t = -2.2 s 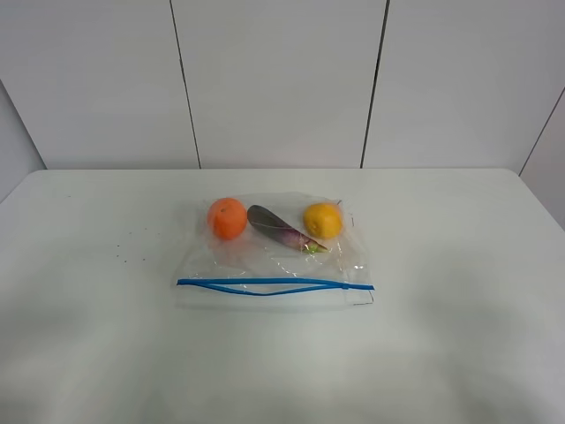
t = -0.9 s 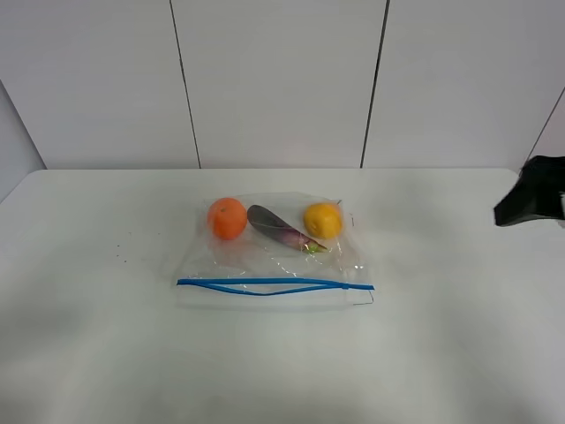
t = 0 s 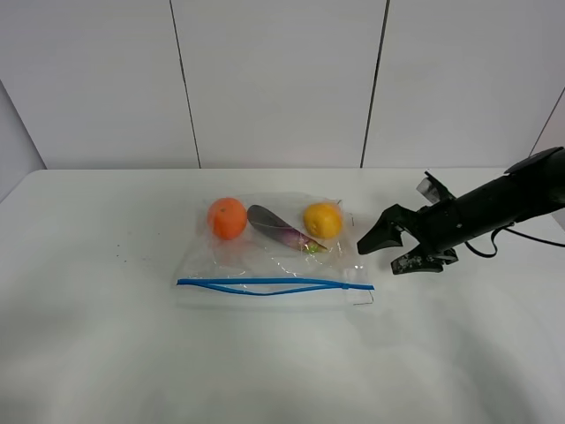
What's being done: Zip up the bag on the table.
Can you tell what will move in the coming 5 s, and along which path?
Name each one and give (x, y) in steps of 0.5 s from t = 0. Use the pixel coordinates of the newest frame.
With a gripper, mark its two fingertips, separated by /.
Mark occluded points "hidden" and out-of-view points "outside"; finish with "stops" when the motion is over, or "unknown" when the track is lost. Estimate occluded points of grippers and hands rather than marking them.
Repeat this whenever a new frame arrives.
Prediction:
clear zip bag with blue zipper: (275, 247) (274, 247) (274, 246) (274, 247) (270, 242) (268, 237) (267, 232) (267, 227) (267, 222) stops
orange: (227, 218) (227, 218) (227, 217) (227, 217) (227, 215) (229, 212) (231, 210) stops
right gripper: (358, 251)/(392, 269) (342, 263)/(368, 281) (338, 258)/(361, 276) (336, 263)/(357, 280) (339, 266)/(357, 278) (340, 264)/(350, 272) (339, 259)/(343, 264) (339, 250)/(343, 256) (340, 241)/(343, 246) (340, 237)/(343, 243) (340, 236)/(343, 242)

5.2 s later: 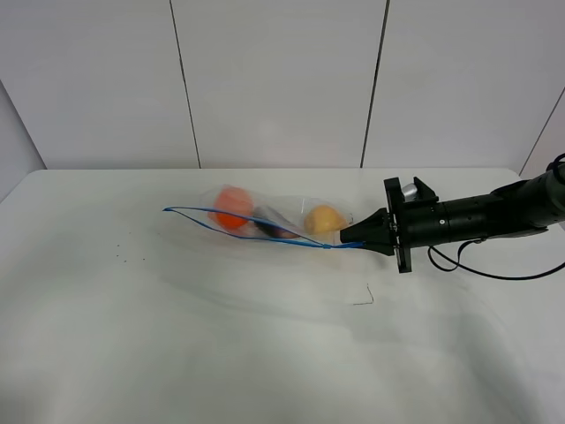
left gripper: outside outside outside (158, 57)/(184, 122) (283, 131)/(296, 190) (330, 189)/(333, 243) (329, 218)/(329, 266) (333, 222)/(333, 269) (335, 231)/(335, 257) (332, 234)/(334, 251) (332, 235)/(334, 249)

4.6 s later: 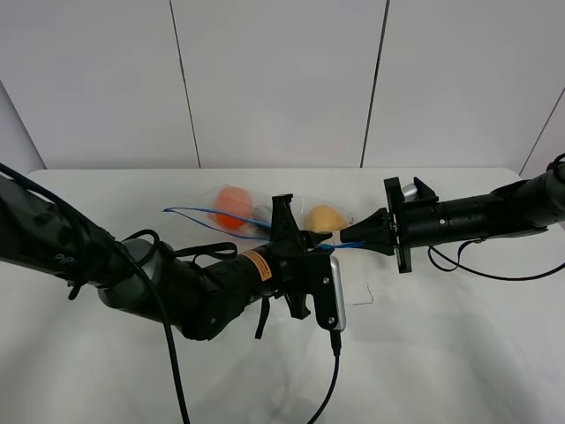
left gripper: (332, 234)/(334, 250) (332, 235)/(334, 249) (333, 236)/(334, 249) (336, 239)/(337, 249) (336, 241)/(338, 249) (319, 239)/(320, 247) (293, 227)/(294, 234) (245, 241)/(246, 248) (207, 230)/(207, 238) (181, 220)/(181, 228) (168, 213)/(172, 225)

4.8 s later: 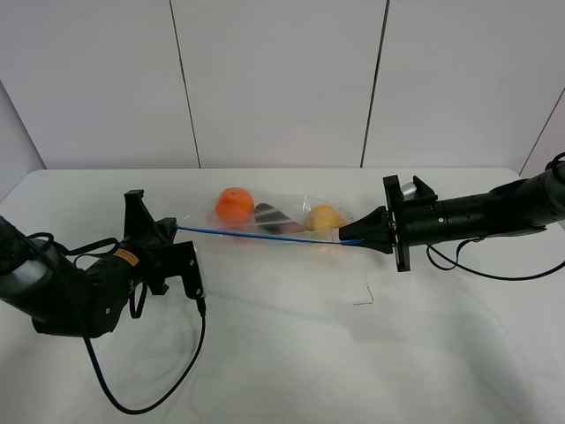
left gripper: (176, 219)/(177, 227) (153, 200)/(163, 219) (130, 181)/(149, 212) (120, 172)/(143, 204) (124, 174)/(145, 196) (133, 175)/(150, 189) (116, 189)/(140, 198) (23, 232)/(85, 230) outside outside outside

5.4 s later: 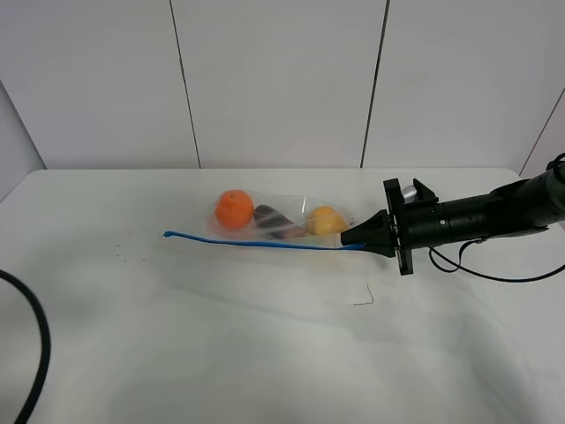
clear zip bag with blue zipper: (269, 222) (269, 222) (269, 226) (269, 242) (269, 249) stops
purple eggplant: (280, 223) (280, 223) (280, 226) (282, 233) stops
yellow pear: (327, 224) (327, 224) (327, 226) (327, 233) stops
right gripper: (341, 238)/(343, 245) (341, 238)/(343, 245) (340, 235)/(346, 250) (354, 222)/(380, 255) (419, 214)/(470, 225) (451, 229)/(515, 230) (467, 255)/(538, 253) (514, 359)/(562, 361) outside outside outside

